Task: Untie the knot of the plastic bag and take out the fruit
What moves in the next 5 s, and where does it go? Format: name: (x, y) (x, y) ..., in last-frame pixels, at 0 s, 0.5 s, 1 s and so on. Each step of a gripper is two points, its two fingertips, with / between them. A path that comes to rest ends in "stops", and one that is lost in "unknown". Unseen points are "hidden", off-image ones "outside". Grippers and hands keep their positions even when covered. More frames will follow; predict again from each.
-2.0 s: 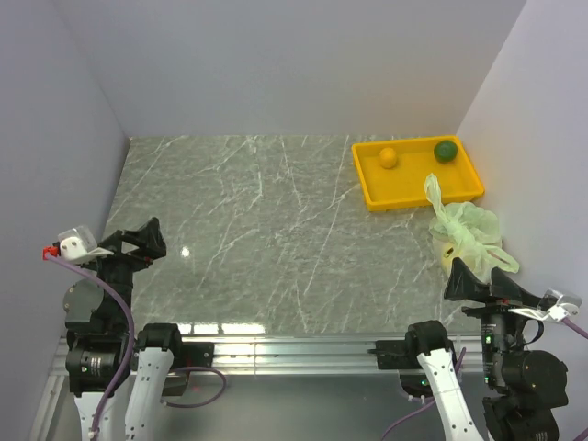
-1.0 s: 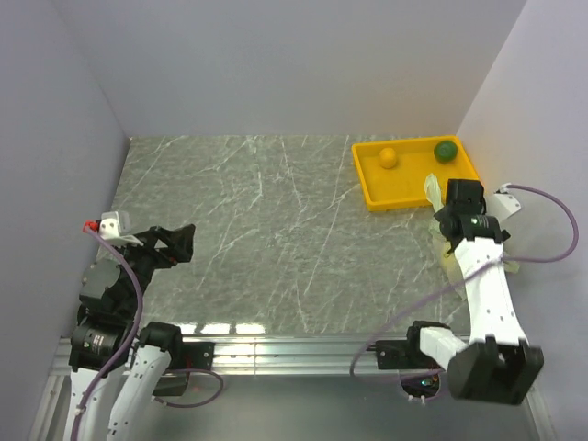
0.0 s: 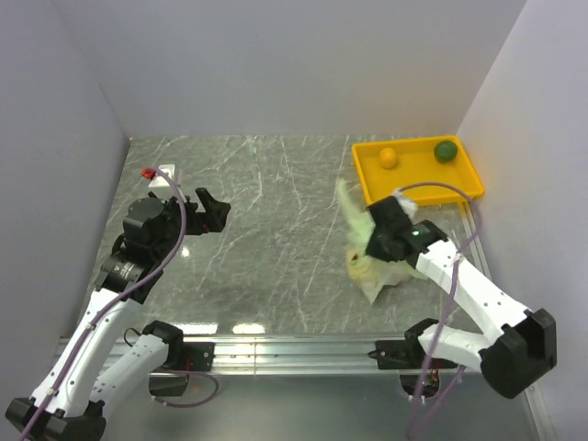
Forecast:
light green plastic bag: (379, 250) (268, 278) (268, 283) (270, 285) (271, 282) (276, 274) (281, 265) (284, 262) (287, 261) (291, 260) (295, 261)
robot's left gripper: (198, 205)/(229, 204) (201, 212)/(231, 210) (234, 256)/(259, 250) (257, 278)/(284, 281) (270, 283)/(270, 283) (217, 246)/(217, 246) (199, 236)/(225, 225) (236, 252)/(263, 247) (242, 251)/(270, 252) (279, 239)/(302, 254) (288, 240)/(306, 258)
robot's right gripper: (371, 252)/(371, 252) (287, 257)/(287, 257) (291, 271)/(309, 260) (292, 271)/(304, 267) (296, 268)/(296, 268) (348, 248)/(348, 248) (326, 248)/(343, 246) (288, 255)/(307, 247) (299, 247)/(299, 247) (308, 238)/(308, 238) (311, 240)/(311, 240)

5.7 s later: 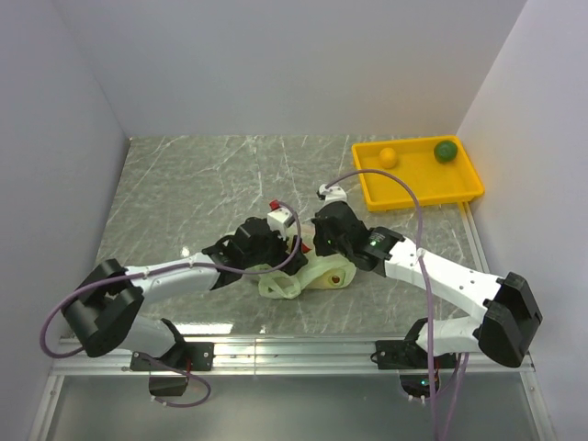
light green plastic bag: (301, 262) (292, 268) (283, 274) (282, 266) (309, 248) (324, 242) (322, 245) (311, 241) (283, 239) (270, 242) (273, 241)
yellow banana: hidden hidden hidden hidden (329, 236) (326, 237) (321, 240) (311, 229) hidden hidden hidden
small red fruit: (305, 247) hidden hidden hidden hidden hidden hidden hidden (267, 227) hidden hidden
robot's left gripper: (288, 248)/(307, 260) (275, 287)/(292, 294) (265, 283)/(284, 287) (261, 275)/(282, 278) (228, 262)/(252, 255) (251, 236)/(278, 244) (276, 225)/(300, 244) (274, 201)/(274, 201) (260, 221)/(260, 221) (248, 232)/(248, 232) (230, 247)/(230, 247)
robot's right gripper: (315, 240)/(315, 240) (337, 208)/(337, 208) (287, 236)/(313, 229) (300, 261)/(302, 260) (345, 238)/(345, 238) (337, 241)/(337, 241) (329, 241)/(329, 241) (325, 234)/(325, 234) (309, 203)/(328, 199) (270, 233)/(295, 228) (329, 228)/(342, 229)

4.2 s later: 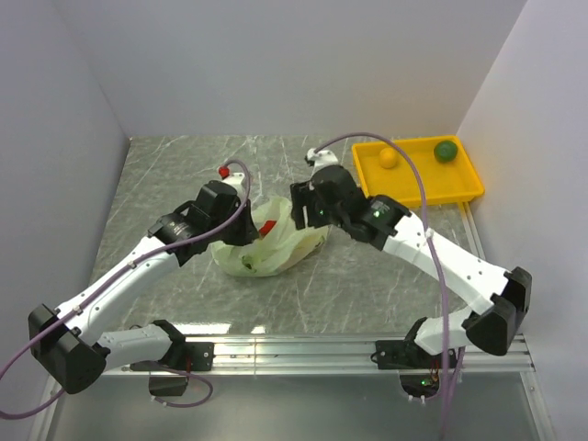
light green plastic bag: (268, 239) (271, 243) (274, 239) (272, 243) (278, 242) (277, 249) (273, 251) (272, 247) (264, 247) (265, 244) (261, 231)
yellow banana: hidden hidden hidden (260, 232) (260, 238) (266, 249) (270, 253) (271, 253) (273, 240) (292, 249) (285, 207)
watermelon slice: hidden hidden hidden hidden hidden hidden (284, 256) hidden (278, 249) (278, 248) (280, 230)
robot's left gripper: (258, 234)/(258, 234) (235, 235)/(235, 235) (234, 242)/(234, 242) (242, 218)/(242, 218) (239, 226)/(239, 226) (224, 254)/(224, 254) (221, 253)/(221, 253) (223, 255)/(223, 255) (216, 246)/(216, 246) (230, 222)/(230, 222) (230, 259)/(230, 259)
robot's right gripper: (292, 214)/(314, 208) (304, 243)/(310, 243) (316, 226)/(333, 224) (279, 226)/(284, 224) (261, 245)/(265, 244) (281, 294)/(287, 290) (260, 246)/(273, 242) (265, 258)/(274, 255) (279, 244)/(289, 239) (300, 271)/(309, 265) (291, 207)/(302, 207)

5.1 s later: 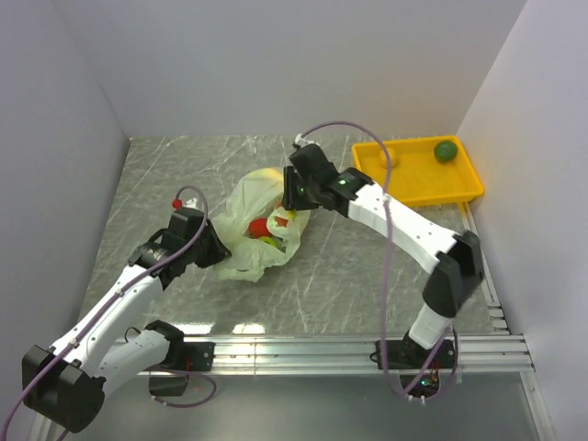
light green plastic bag: (259, 227) (266, 226) (267, 227) (277, 230) (279, 231) (277, 231) (275, 230) (262, 226) (262, 226) (276, 226) (280, 229)
yellow banana: (280, 190) (293, 219) (300, 228) (382, 151) (399, 164) (394, 172) stops
watermelon slice: (280, 223) (277, 230) (279, 234) (280, 241) (279, 242) (278, 242) (278, 239) (274, 221) (274, 221) (285, 223) (289, 225)
round yellow fruit: hidden hidden hidden hidden hidden hidden hidden (283, 206) hidden (302, 217) (303, 213)
robot's left gripper: (229, 253)/(229, 253) (221, 217)/(221, 217) (223, 220)/(223, 220) (233, 226)/(233, 226) (236, 239)/(236, 239) (232, 229)/(232, 229) (231, 229)/(231, 229) (236, 239)/(236, 239) (236, 239)/(236, 239) (231, 244)/(231, 244) (219, 198)/(247, 203)
robot's right gripper: (284, 205)/(295, 204) (306, 252)/(316, 247) (305, 244)/(314, 239) (379, 166)/(388, 171) (396, 160)/(417, 176) (304, 218)/(310, 216) (272, 237)/(275, 236) (276, 198)/(298, 197) (284, 210)/(305, 208) (324, 223)/(324, 223) (316, 215)/(316, 215)

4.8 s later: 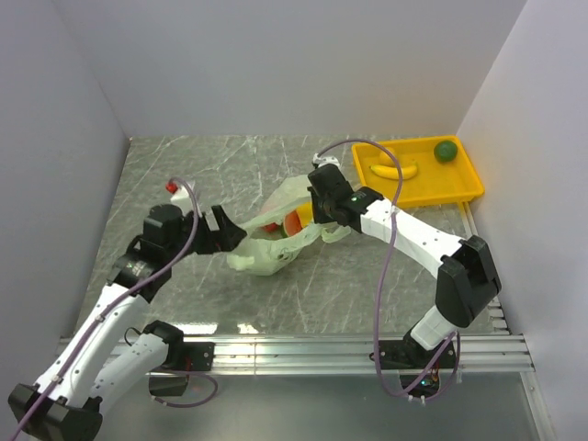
light green plastic bag: (283, 227) (275, 233) (274, 238) (274, 241) (275, 240) (272, 241) (267, 238) (263, 231) (265, 226) (269, 234) (272, 245)
watermelon slice: (290, 225) (288, 225) (284, 234) (283, 239) (285, 236) (283, 236) (280, 229) (273, 222) hidden hidden hidden
small red fruit: (270, 225) (268, 227) (266, 228) (265, 228) (266, 225) (263, 225) (259, 225) (253, 222) (251, 219) (251, 224) (252, 233)
round yellow fruit: (305, 213) (300, 213) hidden hidden (300, 231) (298, 229) (293, 225) hidden hidden hidden hidden
robot's left gripper: (218, 234)/(245, 231) (258, 192)/(283, 206) (265, 211)/(265, 211) (258, 220)/(258, 220) (258, 208)/(258, 208) (247, 207)/(247, 207) (241, 219)/(241, 219) (238, 230)/(238, 230) (237, 226)/(237, 226) (238, 230)/(238, 230) (237, 238)/(237, 238)
robot's right gripper: (319, 214)/(319, 214) (310, 215)/(310, 215) (317, 232)/(317, 232) (315, 241)/(332, 236) (286, 217)/(296, 212) (263, 234)/(273, 230) (250, 224)/(271, 218) (241, 219)/(262, 213) (258, 237)/(278, 228) (276, 277)/(276, 277) (283, 291)/(287, 288)

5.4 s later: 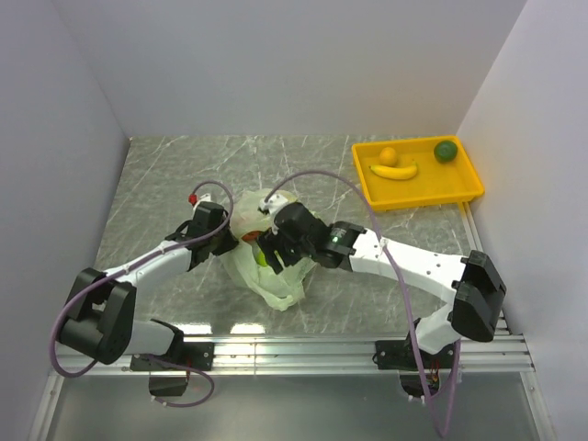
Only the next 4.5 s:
bright green apple: (266, 256) (266, 256) (267, 259) (273, 238) (340, 191) (387, 178) (402, 185) (405, 183) stops
robot's right gripper: (268, 261)/(287, 246) (261, 263)/(281, 247) (262, 275)/(281, 260) (263, 252)/(285, 237) (342, 178)/(369, 180) (375, 169)/(401, 178) (310, 173)/(334, 170) (246, 235)/(253, 230) (240, 229)/(260, 222) (235, 228)/(255, 221)

